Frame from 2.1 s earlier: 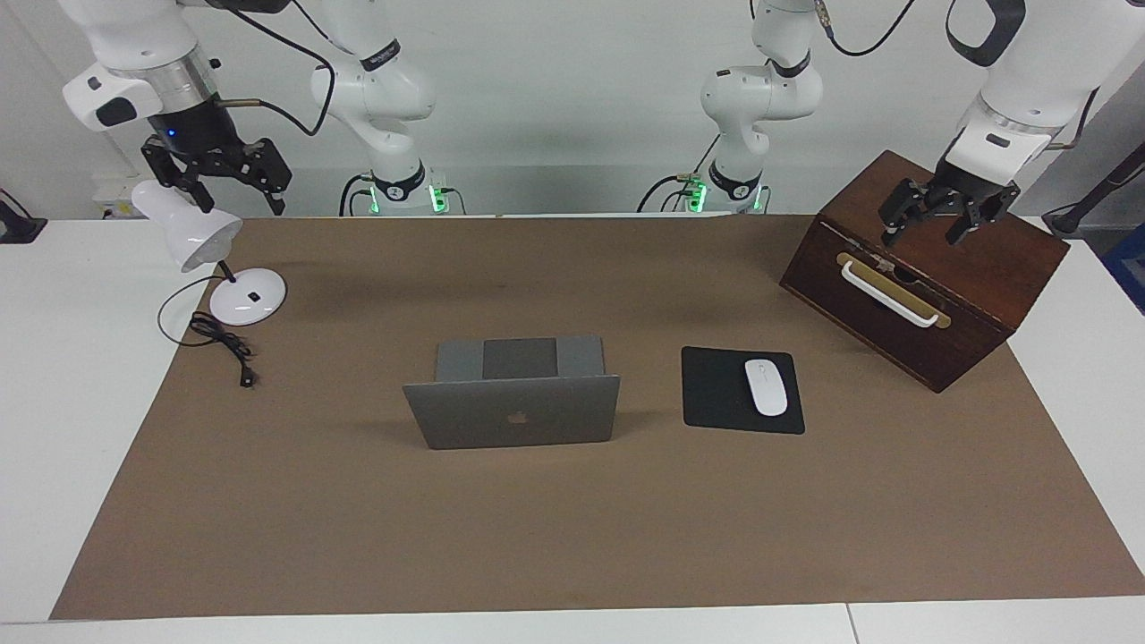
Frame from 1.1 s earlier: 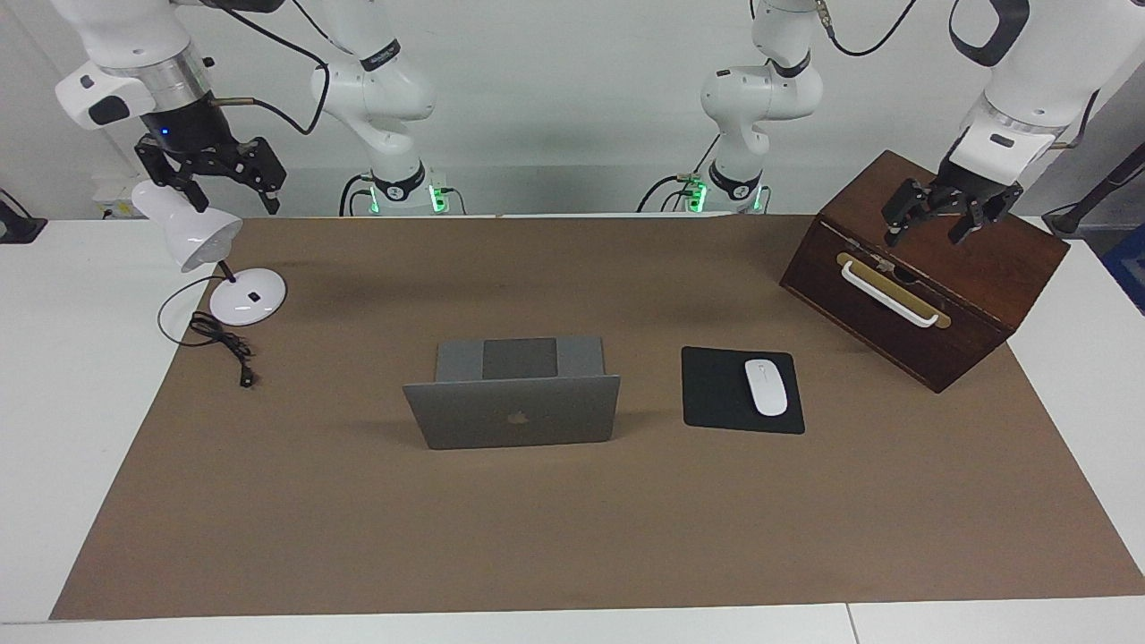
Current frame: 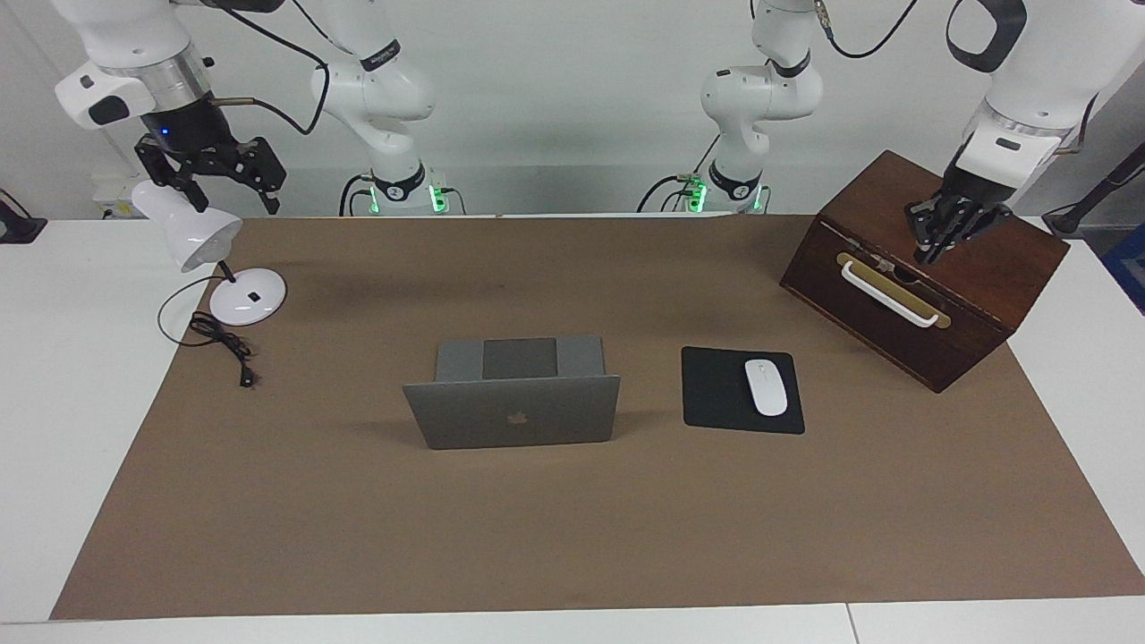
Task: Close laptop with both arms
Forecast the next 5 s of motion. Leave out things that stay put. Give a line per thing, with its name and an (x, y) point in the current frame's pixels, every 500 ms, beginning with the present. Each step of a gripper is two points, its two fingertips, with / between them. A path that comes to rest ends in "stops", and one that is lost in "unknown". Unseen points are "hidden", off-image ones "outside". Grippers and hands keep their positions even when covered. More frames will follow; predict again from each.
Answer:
robot's left gripper: (922, 258)/(932, 257) (930, 256)/(930, 256) (923, 264)/(924, 264) (894, 281)/(895, 281) (846, 301)/(846, 301) (770, 313)/(771, 313) (701, 312)/(701, 312) (652, 306)/(652, 306) (617, 316)/(618, 316) (601, 332)/(602, 332) (597, 341)/(597, 341)
robot's right gripper: (206, 208)/(272, 211) (206, 208)/(272, 211) (205, 208)/(272, 211) (204, 208)/(271, 211) (204, 208)/(271, 211) (201, 208)/(267, 211) (210, 222)/(246, 223) (214, 239)/(214, 239) (220, 284)/(221, 284) (328, 311)/(329, 311) (407, 323)/(408, 323)

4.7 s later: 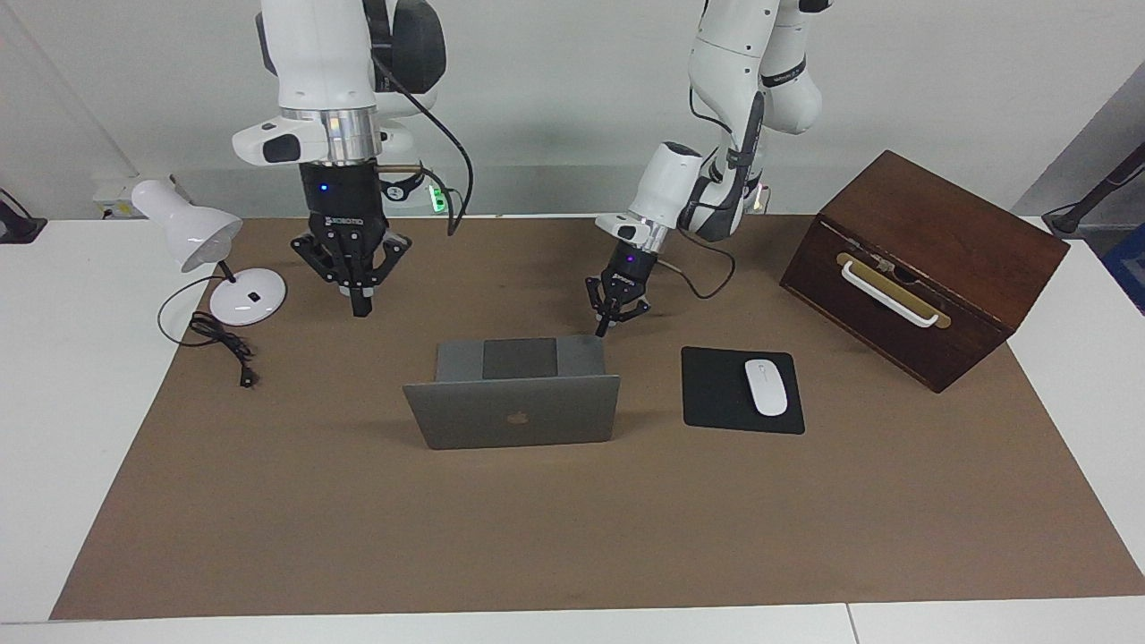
robot's right gripper: (361, 314)/(362, 314) (412, 340)/(412, 341) (449, 380)/(450, 380) (494, 392)/(495, 392) (503, 412)/(504, 412) (493, 423)/(494, 423) (490, 421)/(491, 421) (505, 402)/(505, 402) (505, 402)/(506, 402) (509, 409)/(510, 409) (508, 398)/(508, 398)

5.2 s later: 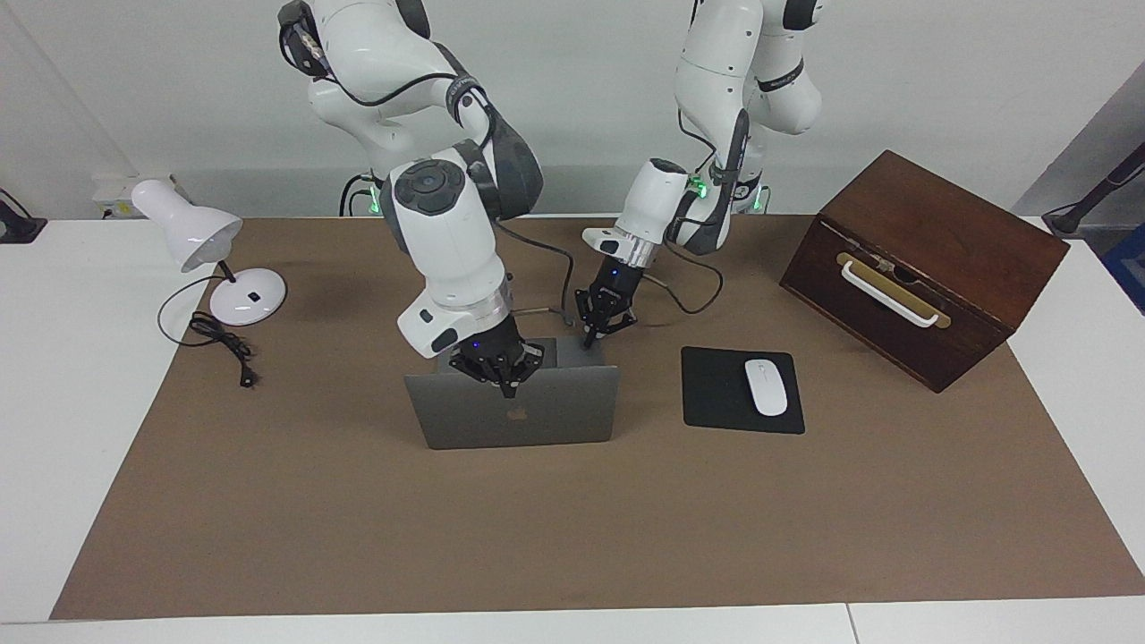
robot's right gripper: (510, 394)/(511, 394) (514, 383)/(514, 383) (506, 375)/(506, 375) (500, 370)/(500, 370) (500, 374)/(500, 374) (501, 380)/(501, 381) (502, 387)/(502, 387) (504, 388)/(504, 388) (505, 390)/(506, 390) (505, 392)/(506, 392) (500, 377)/(500, 377)

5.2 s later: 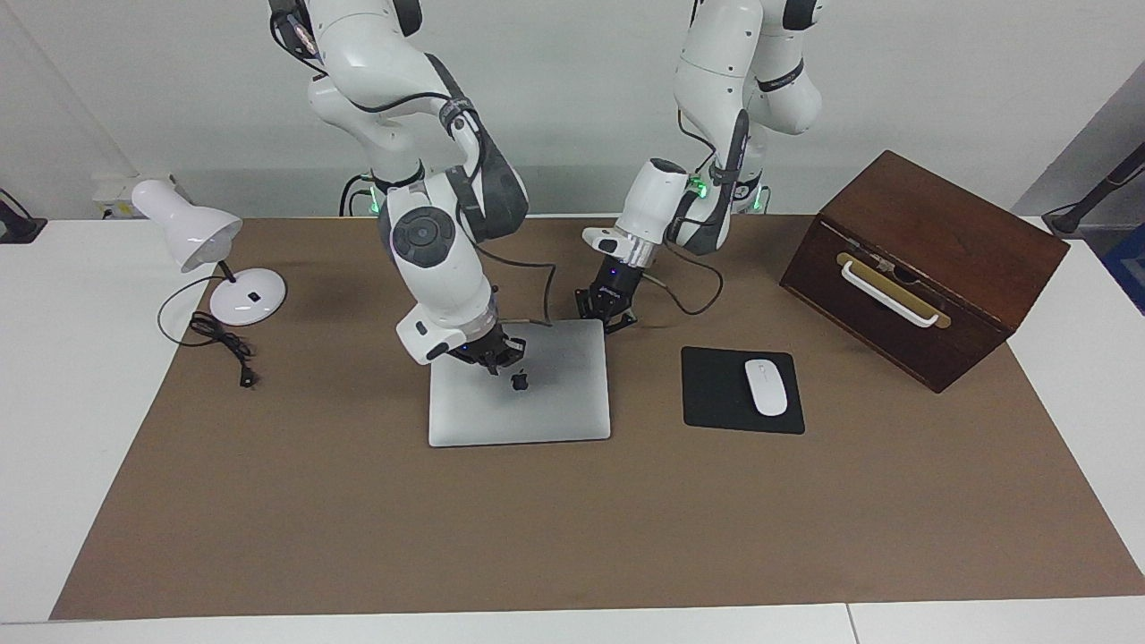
robot's left gripper: (587, 348)/(588, 348) (588, 348)/(588, 348) (594, 345)/(594, 345) (597, 332)/(598, 332) (608, 313)/(609, 313) (648, 292)/(649, 292) (701, 264)/(701, 264) (795, 245)/(795, 246) (855, 242)/(858, 242) (872, 233)/(922, 235) (889, 218)/(948, 219)
robot's right gripper: (495, 371)/(495, 371) (434, 377)/(435, 377) (326, 343)/(368, 339) (217, 291)/(293, 291) (179, 252)/(258, 253) (174, 235)/(249, 239) (188, 244)/(261, 247) (207, 253)/(277, 255) (221, 245)/(289, 246) stops

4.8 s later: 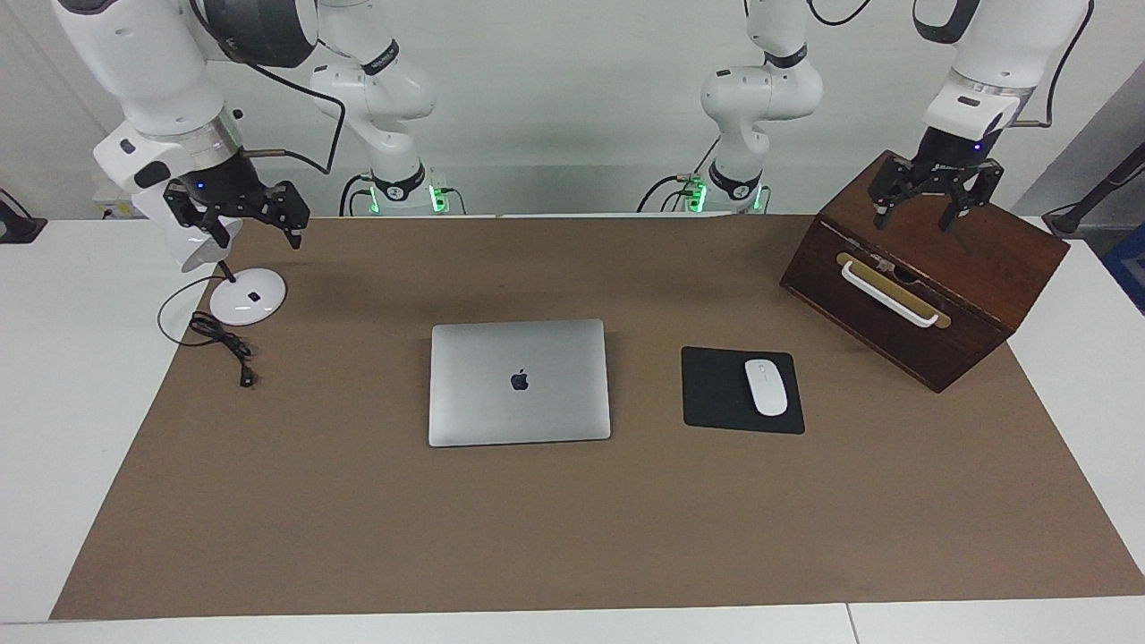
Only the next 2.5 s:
robot's left gripper: (884, 224)/(944, 225) (889, 218)/(949, 218) (875, 238)/(931, 235) (888, 250)/(944, 245) stops

